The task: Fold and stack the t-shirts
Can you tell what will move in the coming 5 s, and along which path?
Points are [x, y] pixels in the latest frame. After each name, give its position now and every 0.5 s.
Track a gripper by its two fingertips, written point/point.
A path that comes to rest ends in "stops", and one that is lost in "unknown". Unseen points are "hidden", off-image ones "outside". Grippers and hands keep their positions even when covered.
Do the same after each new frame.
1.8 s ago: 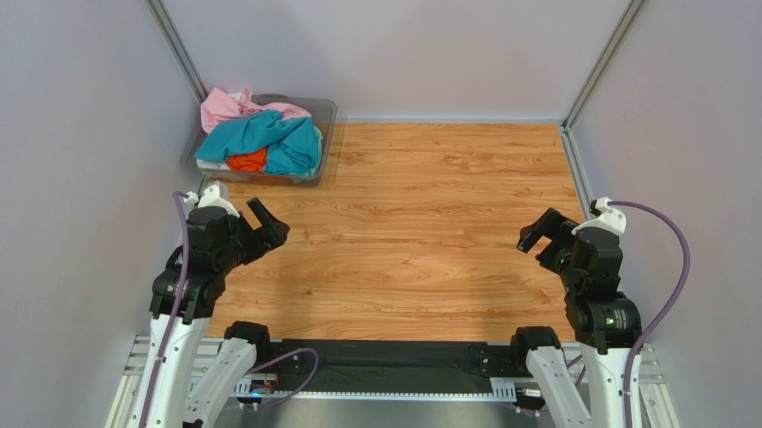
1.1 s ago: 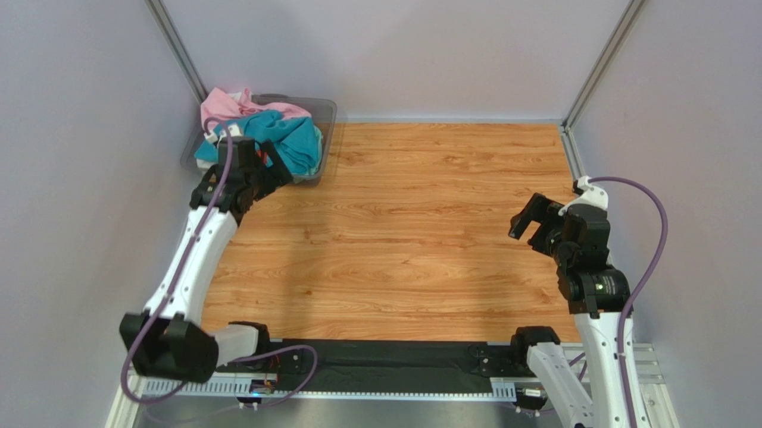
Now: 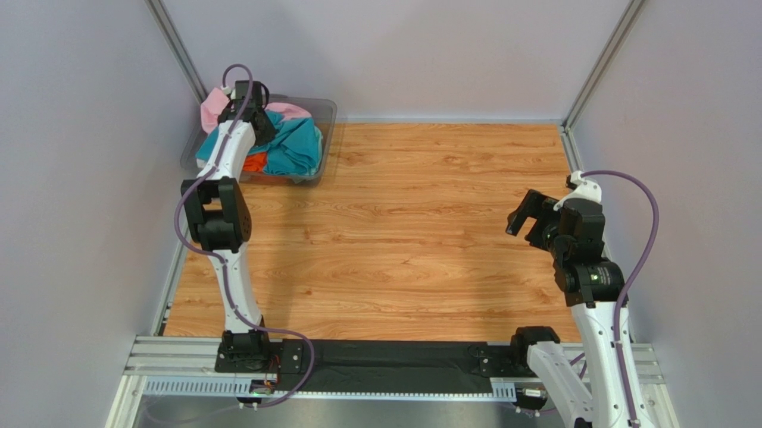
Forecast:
teal t-shirt: [269, 141] [309, 136] [366, 173] [377, 233] [363, 256] [363, 256] [363, 256] [366, 226] [376, 227] [382, 243] [396, 253]
robot's left gripper: [269, 139]/[269, 139] [287, 78]/[287, 78] [374, 111]/[374, 111] [341, 190]/[341, 190] [309, 234]/[309, 234] [306, 240]/[306, 240] [302, 237]/[302, 237] [295, 203]/[295, 203] [267, 202]/[267, 202] [267, 212]/[267, 212] [313, 217]/[345, 208]
robot's right gripper: [512, 215]/[548, 228] [512, 215]/[548, 228] [513, 216]/[550, 229] [509, 218]/[545, 230] [442, 245]/[474, 247] [430, 257]/[453, 255] [441, 254]/[441, 254] [480, 198]/[480, 198] [546, 198]/[546, 198] [556, 218]/[556, 218] [518, 237]/[521, 238]

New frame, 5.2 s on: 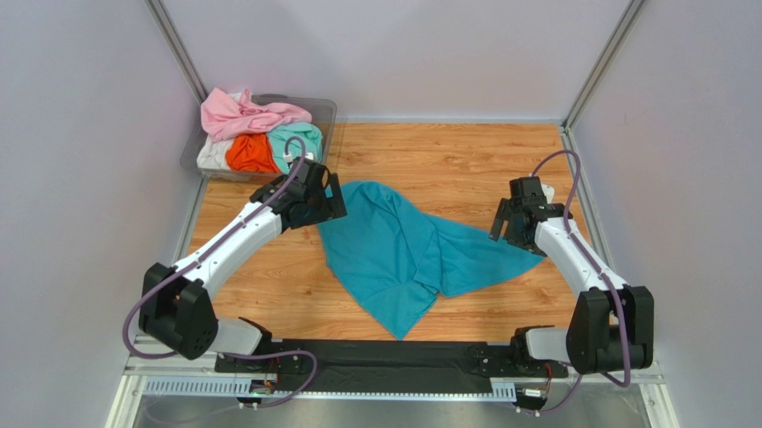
teal t-shirt: [411, 253] [411, 253] [411, 253] [411, 253] [410, 252] [416, 251] [418, 248] [426, 236] [427, 218] stops
robot's left gripper: [310, 221]/[343, 212] [322, 262]/[351, 255] [333, 276]/[361, 268] [336, 277]/[363, 269] [341, 285]/[370, 280] [347, 284]/[377, 280] [331, 267]/[362, 262] [324, 256]/[355, 253] [318, 252]/[349, 251] [311, 244]/[343, 244] [318, 230]/[351, 229]
robot's right gripper: [500, 239]/[532, 250] [435, 250]/[468, 244] [412, 280]/[430, 271] [424, 271]/[424, 270] [436, 239]/[436, 239] [469, 213]/[469, 213] [488, 206]/[488, 206] [494, 160]/[494, 160] [490, 129]/[490, 129] [484, 114]/[488, 112] [492, 126]/[525, 127]

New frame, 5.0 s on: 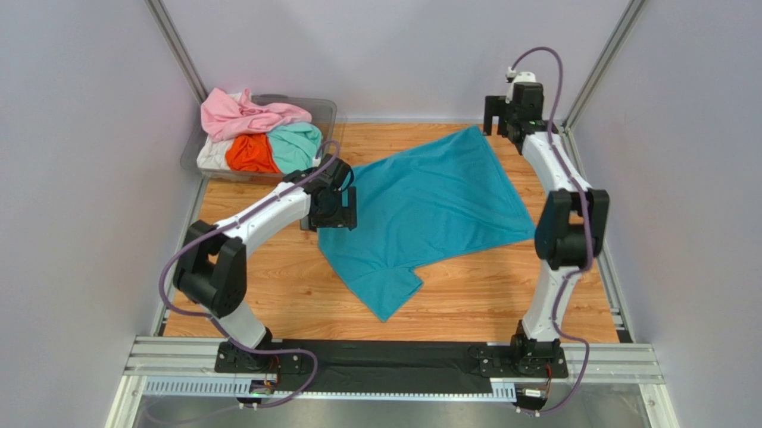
teal t-shirt: [425, 215] [424, 214] [417, 216] [410, 224] [410, 225] stops
robot's left gripper: [318, 230]/[351, 229] [345, 254]/[375, 253] [327, 244]/[357, 237] [315, 238]/[345, 231] [308, 313]/[340, 306] [325, 318]/[342, 313] [341, 306]/[341, 306] [304, 296]/[304, 296] [301, 298]/[301, 298] [301, 298]/[301, 298] [305, 289]/[305, 289]
robot's right gripper: [492, 126]/[525, 127] [473, 218]/[503, 228] [458, 233]/[487, 241] [461, 238]/[494, 246] [496, 239]/[530, 256] [498, 251]/[532, 268] [491, 264]/[521, 285] [471, 290]/[506, 304] [488, 301]/[508, 311] [491, 294]/[502, 300] [488, 292]/[488, 292]

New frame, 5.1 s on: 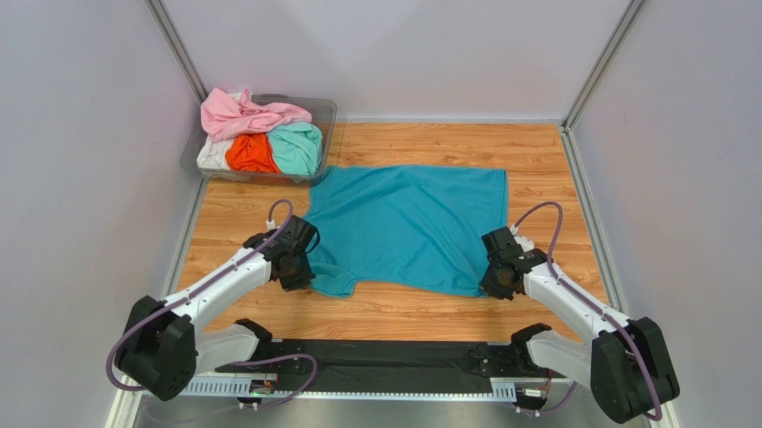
teal t-shirt: [406, 228] [400, 218] [388, 206] [365, 258] [397, 278] [400, 272] [401, 269] [401, 277] [401, 281] stops
robot's left gripper: [305, 286]/[305, 286] [292, 199]/[292, 199] [232, 144]/[232, 144] [178, 141]/[178, 141] [321, 141]/[321, 141] [349, 177]/[349, 177] [336, 191]/[336, 191] [323, 219]/[323, 219] [319, 242]/[319, 242] [320, 268]/[320, 268] [305, 289]/[336, 280]
robot's right gripper: [487, 292]/[487, 292] [505, 222]/[505, 222] [578, 180]/[578, 180] [579, 195]/[579, 195] [514, 194]/[514, 194] [492, 208]/[492, 208] [496, 202]/[496, 202] [502, 205]/[502, 205] [507, 208]/[507, 208] [511, 231]/[512, 232] [499, 234]/[531, 247]

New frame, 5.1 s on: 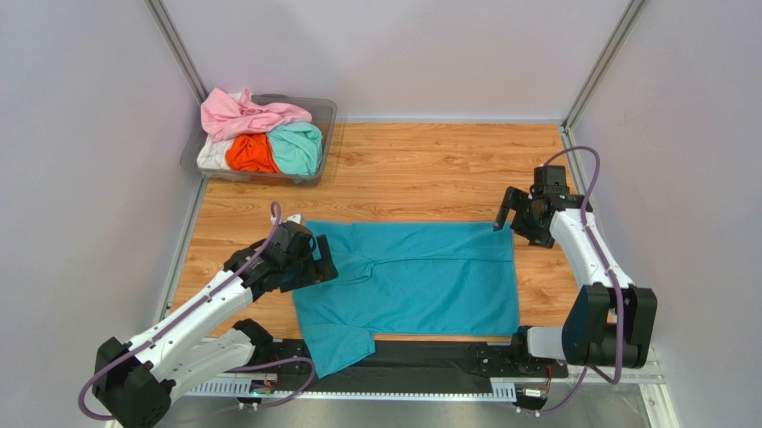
teal t-shirt: [401, 285] [401, 285] [401, 285] [401, 285] [401, 285] [401, 285] [401, 286] [400, 289] [401, 287] [406, 275] [413, 253]
robot's left gripper: [305, 282]/[336, 273] [312, 246]/[342, 237] [319, 249]/[345, 239] [322, 248]/[348, 237] [320, 249]/[346, 239] [319, 249]/[345, 238] [318, 251]/[344, 240] [313, 253]/[340, 242] [324, 259]/[352, 250] [334, 245]/[362, 237] [347, 218]/[374, 210]
robot's right gripper: [496, 229]/[528, 242] [386, 262]/[414, 256] [354, 278]/[374, 272] [360, 280]/[373, 276] [372, 274]/[372, 274] [377, 277]/[377, 277] [381, 280]/[381, 280] [377, 265]/[410, 261] [453, 243]/[485, 254] [466, 231]/[494, 246] [474, 208]/[499, 224]

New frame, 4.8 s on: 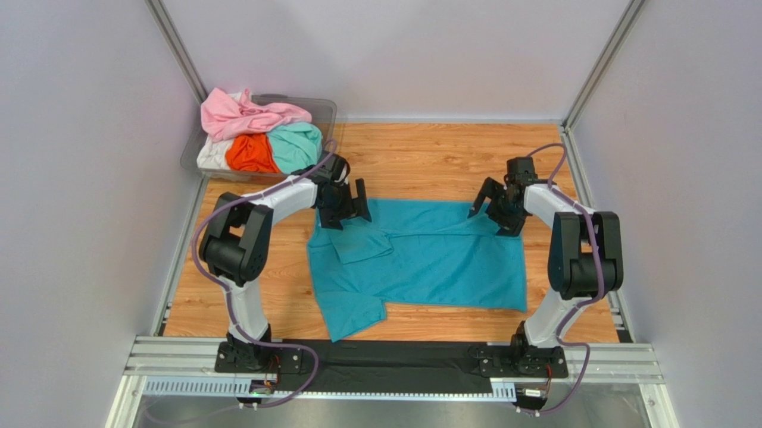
teal t-shirt: [412, 259] [415, 243] [416, 238] stops
robot's left gripper: [343, 227]/[370, 220] [348, 210]/[375, 203] [340, 209]/[369, 203] [326, 285]/[358, 281] [326, 313]/[348, 307] [340, 311]/[349, 309] [346, 311]/[346, 311] [344, 310]/[344, 310] [342, 309]/[342, 309] stops
robot's right gripper: [471, 217]/[498, 233] [475, 199]/[500, 216] [484, 199]/[511, 216] [497, 229]/[527, 247] [494, 249]/[523, 267] [494, 249]/[523, 267] [498, 248]/[527, 269] [504, 261]/[529, 287] [503, 271]/[525, 297] [515, 271]/[528, 290] [518, 284]/[518, 284]

